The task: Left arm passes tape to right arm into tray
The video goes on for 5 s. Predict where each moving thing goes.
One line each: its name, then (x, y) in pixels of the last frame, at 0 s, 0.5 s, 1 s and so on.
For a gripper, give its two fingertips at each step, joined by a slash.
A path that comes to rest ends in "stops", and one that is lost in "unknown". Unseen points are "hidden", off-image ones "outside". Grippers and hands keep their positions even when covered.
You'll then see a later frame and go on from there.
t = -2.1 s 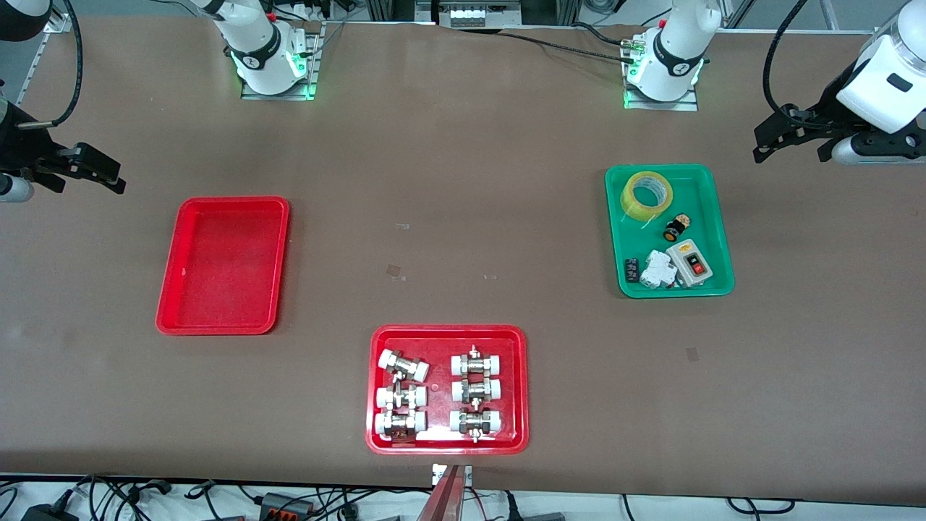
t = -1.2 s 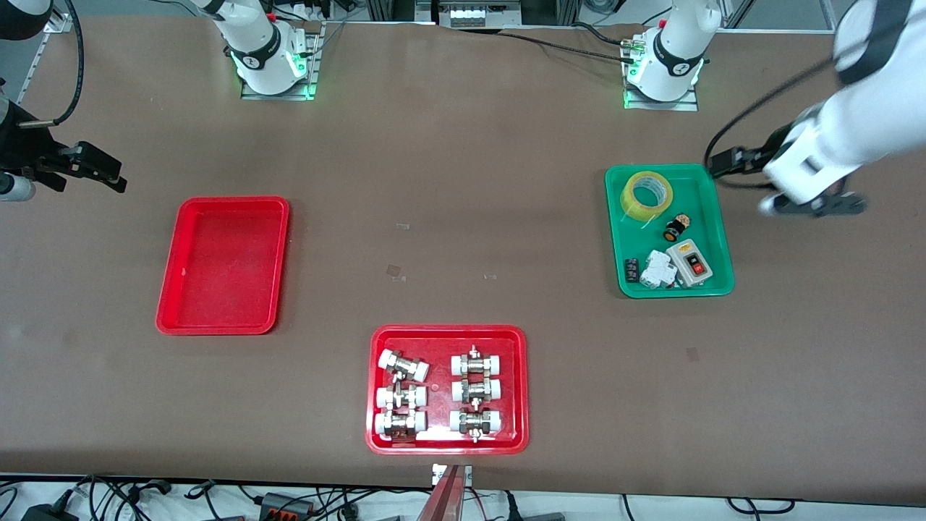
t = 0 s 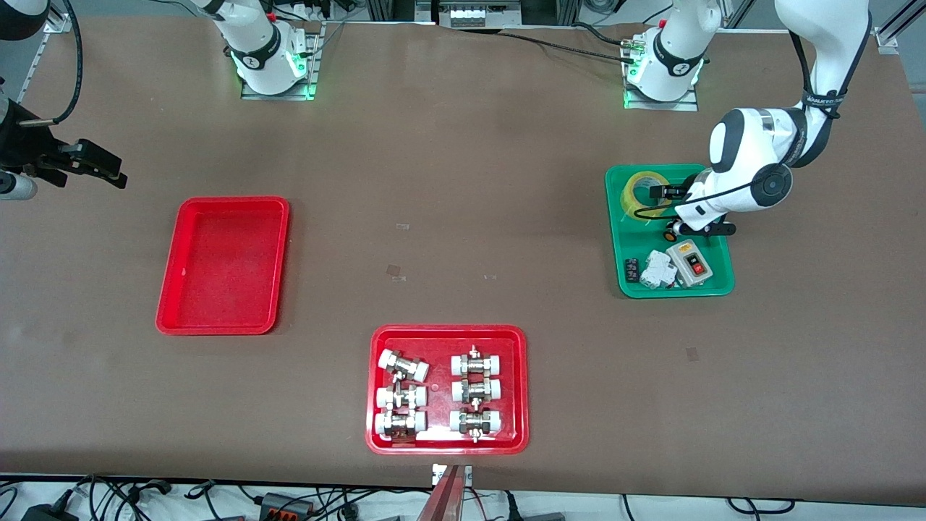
yellow tape roll: (647, 194) (650, 194) (652, 194) (655, 194) (615, 165) (528, 120) (481, 120) (473, 124) (466, 128) (459, 132) (459, 132)
robot's left gripper: (654, 194)/(689, 194) (656, 193)/(675, 193) (655, 192)/(664, 192) (671, 195)/(679, 196) (634, 169)/(643, 172) (545, 121)/(554, 124) (500, 123)/(510, 125) (479, 133)/(488, 136) stops
robot's right gripper: (65, 179)/(121, 181) (65, 179)/(121, 181) (65, 180)/(121, 182) (65, 180)/(121, 182) (70, 188)/(124, 190) (120, 210)/(167, 210) (193, 227)/(235, 220) (307, 197)/(344, 178) (364, 162)/(406, 152) (408, 149)/(452, 138) (422, 142)/(466, 130)

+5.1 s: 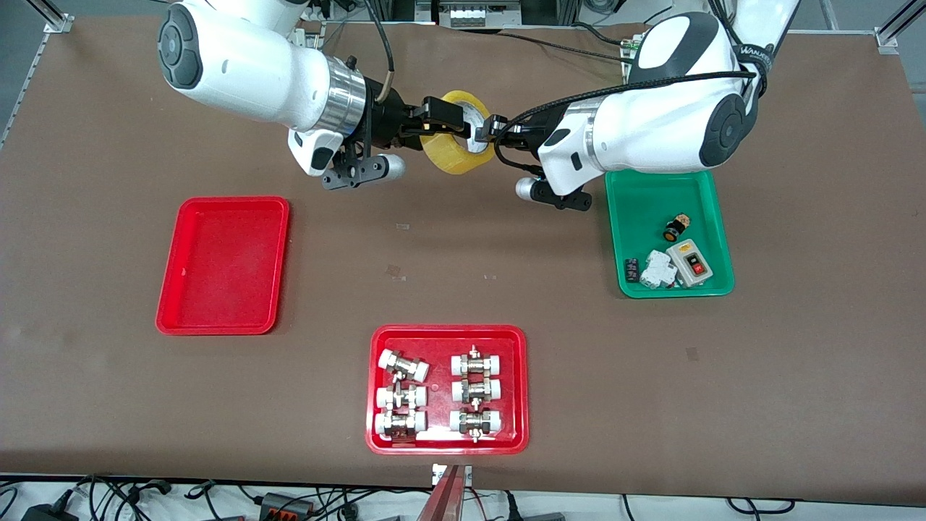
yellow tape roll: (459, 132) (459, 132) (459, 132) (459, 132) (453, 141) (443, 156) (422, 177) (312, 247) (254, 263) (237, 263) (234, 263)
robot's left gripper: (476, 134)/(486, 137) (476, 134)/(486, 137) (476, 134)/(486, 137) (477, 135)/(486, 138) (477, 135)/(487, 138) (480, 126)/(515, 137) (594, 137)/(636, 143) (688, 154)/(740, 161) (727, 162)/(780, 170) (760, 168)/(812, 172) (766, 156)/(825, 159)
robot's right gripper: (423, 142)/(467, 131) (422, 141)/(466, 131) (417, 138)/(461, 128) (428, 135)/(462, 127) (432, 135)/(458, 129) (431, 136)/(457, 130) (401, 170)/(424, 168) (291, 238)/(307, 240) (228, 256)/(235, 257) (219, 256)/(223, 254) (221, 255)/(226, 252)

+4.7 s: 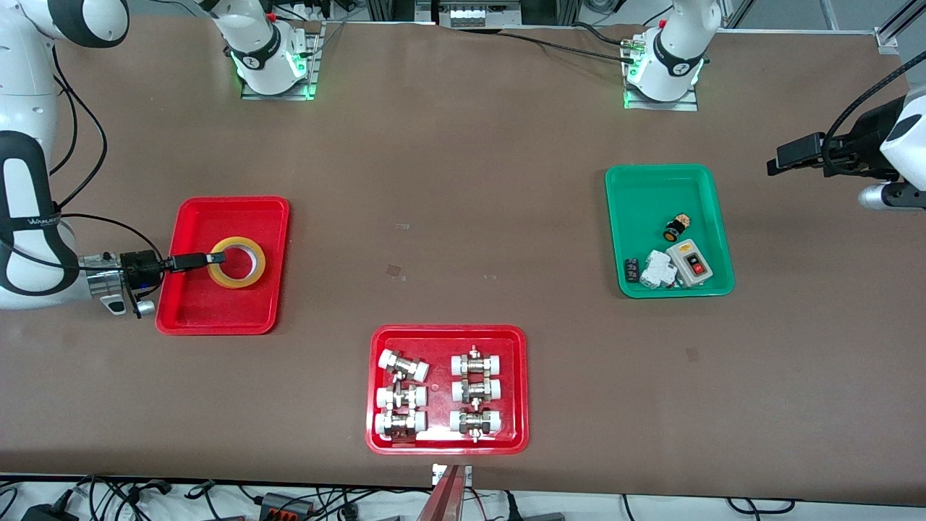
robot's right gripper: (221, 255)/(224, 253) (216, 254)/(223, 250) (197, 257)/(213, 250) (117, 259)/(154, 250) (94, 252)/(147, 250) (58, 256)/(115, 256) (33, 261)/(93, 264) (26, 254)/(87, 257) (38, 244)/(97, 246) (57, 205)/(113, 205) (60, 196)/(116, 197)

